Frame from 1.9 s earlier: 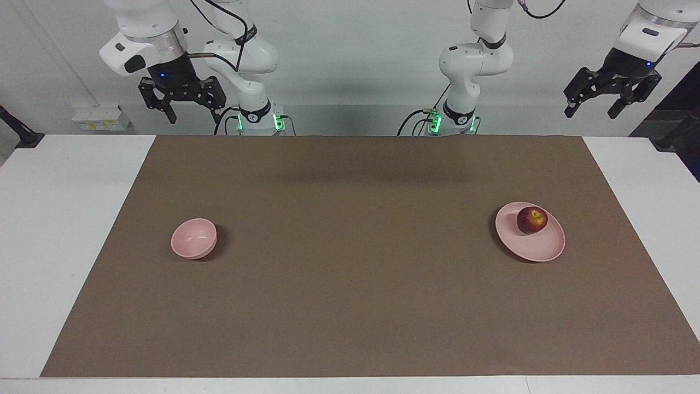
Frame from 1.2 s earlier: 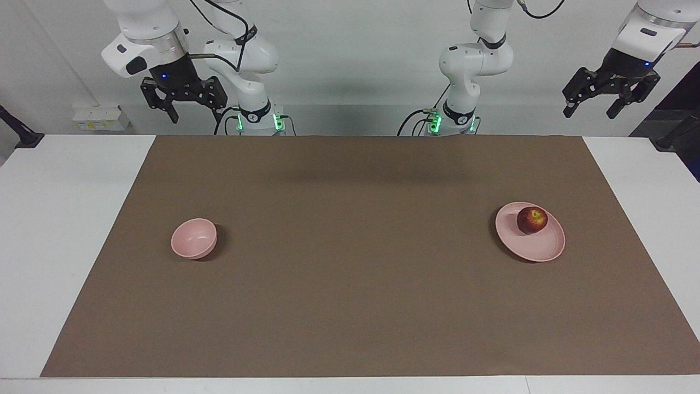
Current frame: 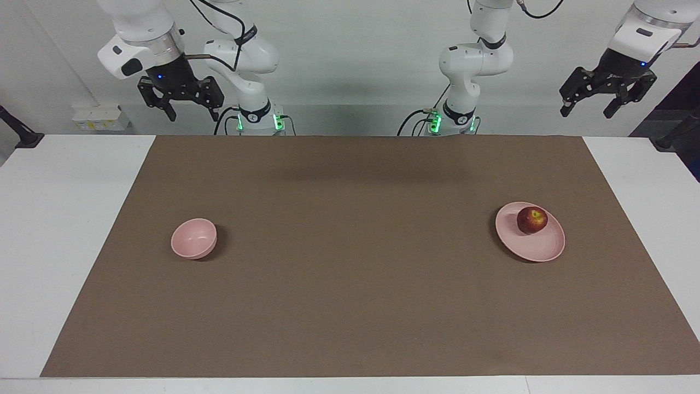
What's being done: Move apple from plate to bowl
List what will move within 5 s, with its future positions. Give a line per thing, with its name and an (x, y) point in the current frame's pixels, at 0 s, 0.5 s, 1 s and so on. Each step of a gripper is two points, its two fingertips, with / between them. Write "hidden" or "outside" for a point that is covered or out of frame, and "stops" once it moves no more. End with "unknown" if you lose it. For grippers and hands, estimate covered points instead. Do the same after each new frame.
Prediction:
red apple: (532, 220) (532, 220) (532, 220) (532, 220) (532, 220) (532, 220) (532, 220) (532, 220) (527, 221) (498, 218) (442, 209)
robot's left gripper: (566, 114)/(606, 115) (559, 135)/(599, 138) (559, 161)/(595, 166) (544, 176)/(578, 182) (531, 197)/(564, 202) (520, 216)/(552, 219) (522, 219)/(547, 222) (525, 221)/(551, 223) (518, 219)/(546, 223) (463, 211)/(488, 217) (419, 200)/(442, 207)
robot's right gripper: (175, 118)/(215, 118) (176, 117)/(216, 117) (186, 116)/(224, 116) (215, 110)/(246, 115) (248, 109)/(275, 119) (273, 111)/(296, 124) (304, 121)/(324, 138) (324, 130)/(339, 150) (337, 134)/(349, 157) (344, 139)/(354, 163) (363, 167)/(367, 193)

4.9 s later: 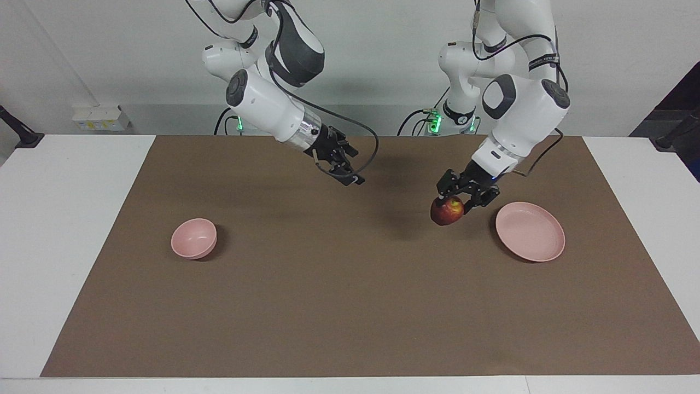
red apple: (446, 210) (417, 201) (398, 195) (385, 190) (382, 187) (383, 188) (383, 188) (377, 188) (368, 190) (355, 194) (289, 208)
robot's left gripper: (424, 202)/(447, 209) (401, 193)/(422, 201) (392, 189)/(410, 198) (381, 185)/(399, 195) (376, 183)/(394, 193) (376, 183)/(394, 193) (386, 185)/(411, 197) (428, 203)/(457, 211) (480, 206)/(515, 210) (521, 174)/(561, 180) (539, 149)/(582, 154)
robot's right gripper: (361, 164)/(366, 190) (364, 174)/(367, 200) (367, 181)/(370, 204) (376, 181)/(379, 204) (381, 184)/(383, 202) (381, 184)/(383, 202) (381, 185)/(384, 203) (376, 186)/(379, 203) (358, 190)/(364, 206) (323, 198)/(333, 212) (274, 208)/(288, 222)

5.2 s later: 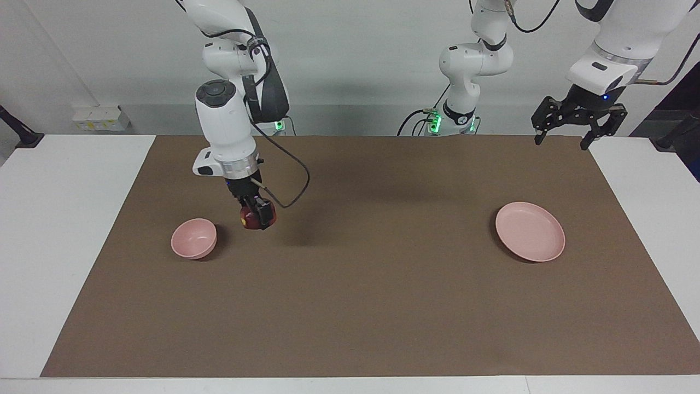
red apple: (257, 214) (227, 218) (179, 219) (191, 230) (191, 242) stops
robot's right gripper: (250, 212)/(266, 227) (193, 215)/(210, 231) (179, 218)/(195, 232) (184, 226)/(198, 239) (176, 228)/(195, 245) (178, 217)/(198, 235) (175, 205)/(201, 219) (168, 180)/(201, 187) (170, 145)/(208, 148) (168, 130)/(206, 133) (164, 121)/(202, 124)

